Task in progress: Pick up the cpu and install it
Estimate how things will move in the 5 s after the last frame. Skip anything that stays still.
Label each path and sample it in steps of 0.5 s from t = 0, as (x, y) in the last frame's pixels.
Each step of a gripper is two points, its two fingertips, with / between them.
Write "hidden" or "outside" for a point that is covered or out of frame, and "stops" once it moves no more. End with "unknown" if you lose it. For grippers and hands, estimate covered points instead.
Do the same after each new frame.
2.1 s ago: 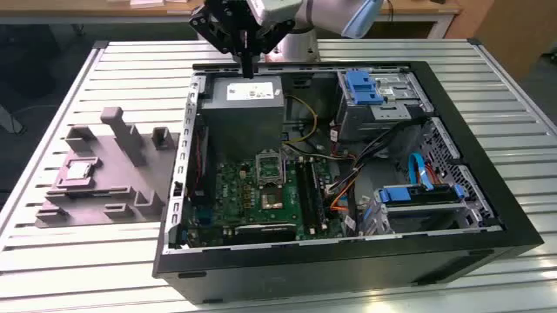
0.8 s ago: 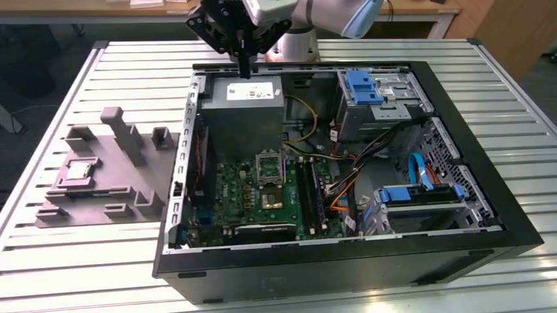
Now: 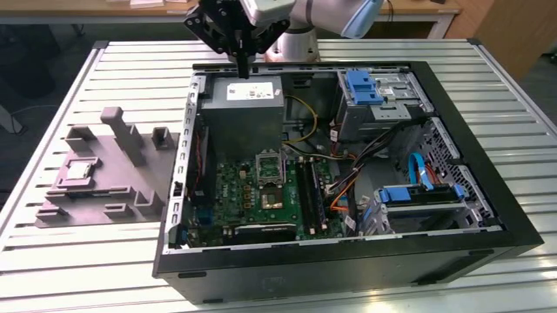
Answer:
gripper: (245, 77)/(245, 77) (245, 77)/(244, 77) (241, 77)/(241, 77) (238, 77)/(238, 77) (234, 77)/(234, 77) (233, 78)/(232, 78) (231, 78)/(231, 78) (230, 78)/(230, 78) stops

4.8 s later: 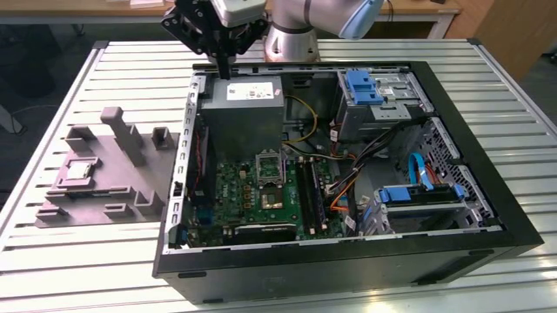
gripper: (227, 78)/(227, 78) (224, 78)/(224, 78) (219, 78)/(218, 78) (217, 78)/(217, 78) (215, 78)/(215, 78) (213, 79)/(212, 79) stops

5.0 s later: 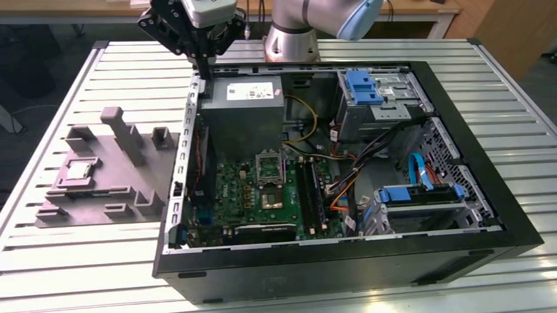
gripper: (208, 79)/(208, 79) (207, 79)/(207, 79) (206, 79)/(206, 79) (206, 79)/(205, 79) (205, 79)/(204, 79) (200, 79)/(199, 79) (199, 79)/(198, 79) (198, 79)/(198, 80) (197, 80)/(197, 80) (193, 80)/(193, 80) (193, 80)/(192, 80)

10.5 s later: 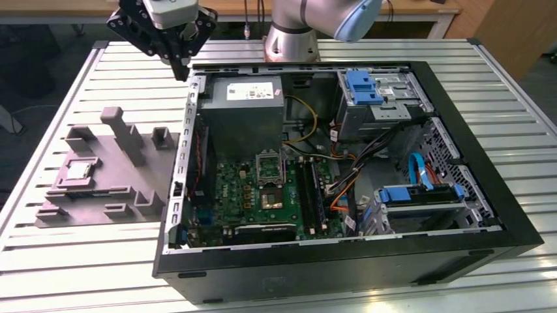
gripper: (184, 80)/(184, 80) (183, 80)/(183, 80) (182, 80)/(182, 80) (181, 80)/(181, 80) (179, 80)/(179, 80) (178, 80)/(177, 80) (174, 80)/(174, 80) (172, 81)/(172, 81) stops

